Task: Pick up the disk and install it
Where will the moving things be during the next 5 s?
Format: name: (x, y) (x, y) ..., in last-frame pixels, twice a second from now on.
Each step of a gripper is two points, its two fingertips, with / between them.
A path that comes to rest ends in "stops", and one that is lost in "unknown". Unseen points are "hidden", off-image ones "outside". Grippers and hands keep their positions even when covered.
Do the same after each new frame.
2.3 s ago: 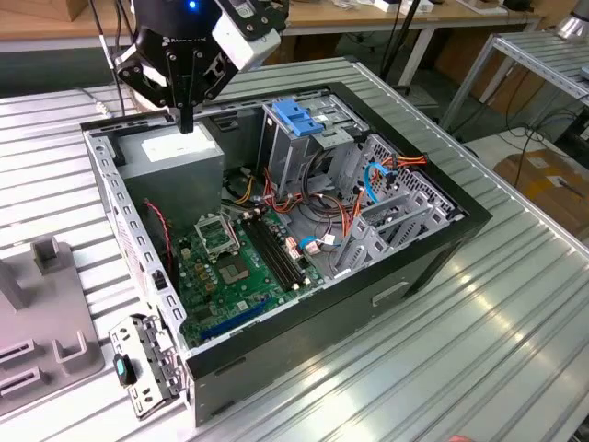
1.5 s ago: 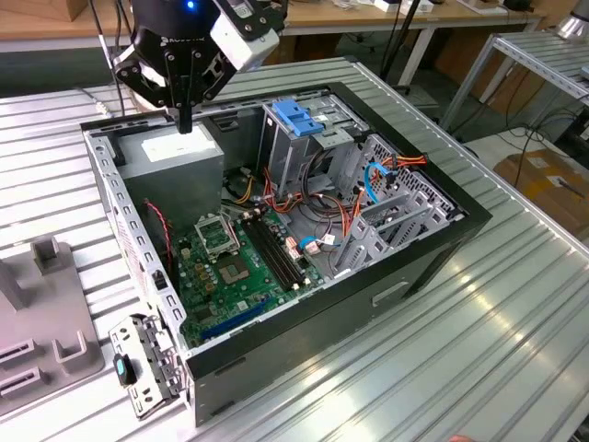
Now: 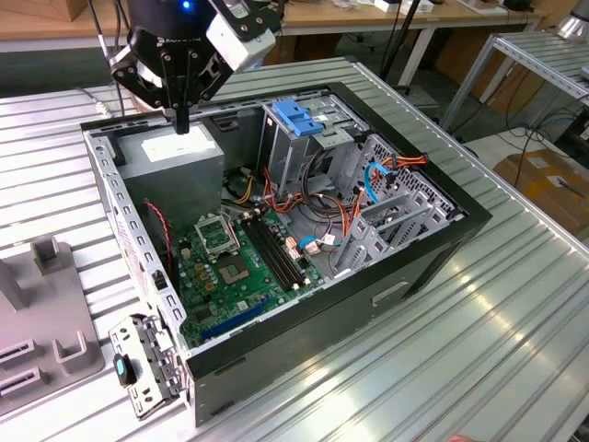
gripper: (183, 132)/(182, 132) (182, 132)/(182, 132) (182, 132)/(181, 132) (180, 132)/(179, 133) (177, 133)/(177, 133) (174, 134)/(173, 134) (172, 134)/(172, 134) (167, 135)/(166, 135) (164, 136)/(163, 136) stops

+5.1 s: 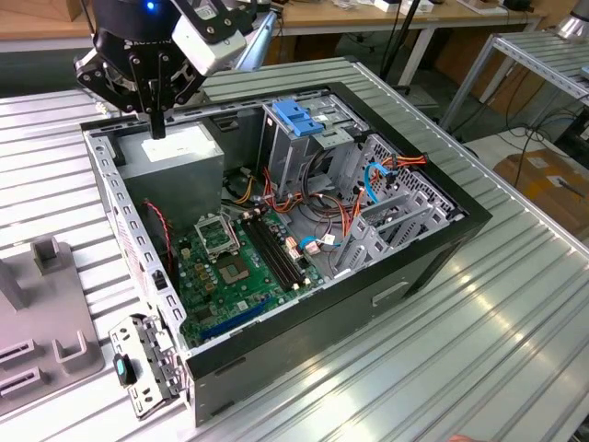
gripper: (159, 137)/(158, 137) (157, 137)/(156, 137) (153, 138)/(152, 138) (150, 139)/(149, 139) (147, 139)/(147, 139) (146, 140)/(145, 140) (144, 140)/(143, 140) (142, 141)/(141, 141) stops

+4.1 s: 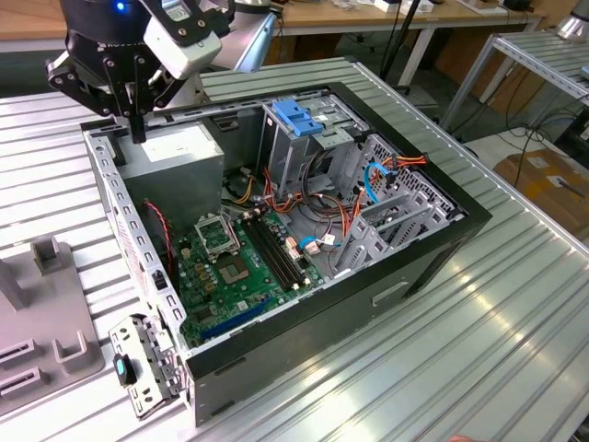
gripper: (140, 141)/(139, 141) (138, 141)/(138, 141) (138, 141)/(137, 142) (137, 141)/(137, 142) (135, 142)/(135, 142) (131, 143)/(131, 143) (123, 144)/(123, 144) (118, 145)/(118, 146) (113, 147)/(112, 147) (110, 147)/(109, 147) (104, 149)/(103, 149)

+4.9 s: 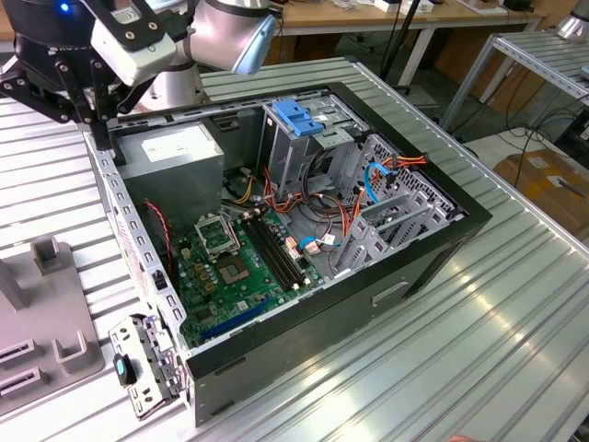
gripper: (105, 148)/(105, 148) (99, 150)/(98, 150) (98, 150)/(97, 150) (93, 151)/(93, 151) (87, 152)/(86, 152) (80, 154)/(79, 154) (75, 155)/(74, 155) (69, 156)/(69, 156) (55, 159)/(54, 159) (46, 161)/(45, 161) (38, 163)/(37, 163)

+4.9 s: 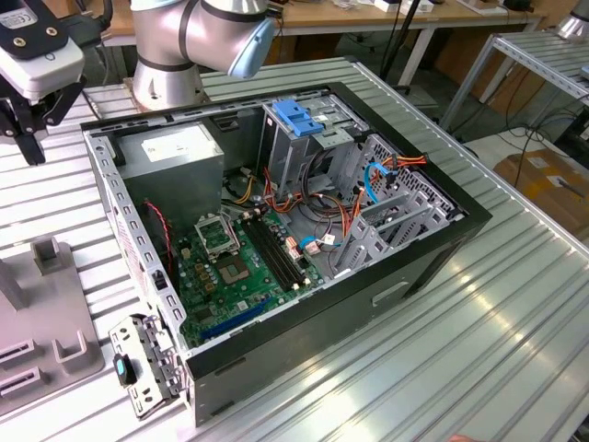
gripper: (39, 162)/(38, 163) (36, 163)/(36, 163) (36, 163)/(35, 163) (33, 164)/(33, 164) (28, 165)/(27, 165) (27, 165)/(26, 166) (27, 165)/(26, 166) (25, 166)/(24, 166) (15, 168)/(15, 168) (5, 170)/(4, 171) outside

